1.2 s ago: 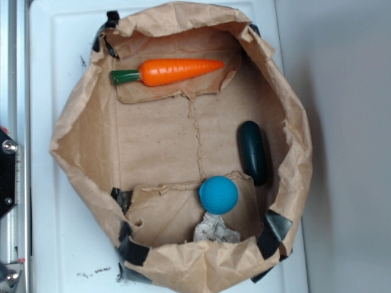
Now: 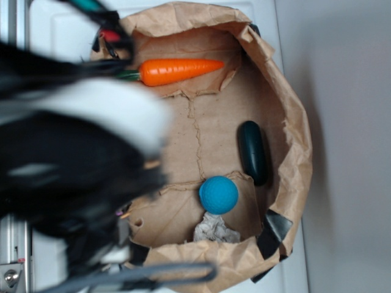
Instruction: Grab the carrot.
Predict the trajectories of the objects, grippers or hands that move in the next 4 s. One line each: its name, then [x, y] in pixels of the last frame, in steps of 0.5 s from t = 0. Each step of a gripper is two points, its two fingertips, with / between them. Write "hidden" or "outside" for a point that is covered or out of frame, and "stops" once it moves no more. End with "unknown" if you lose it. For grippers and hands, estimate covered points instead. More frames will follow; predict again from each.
orange toy carrot: [169, 71] [169, 71] [169, 71] [169, 72] [169, 72] [170, 72] [170, 76] [171, 85] [171, 93]
robot's right gripper: [107, 140]/[109, 229] [161, 88]/[151, 159] [161, 83]/[151, 154] [162, 93]/[153, 157] [169, 91]/[165, 149] [170, 72]/[172, 128] [174, 60]/[178, 113] [186, 77]/[186, 126] [185, 87]/[186, 122]

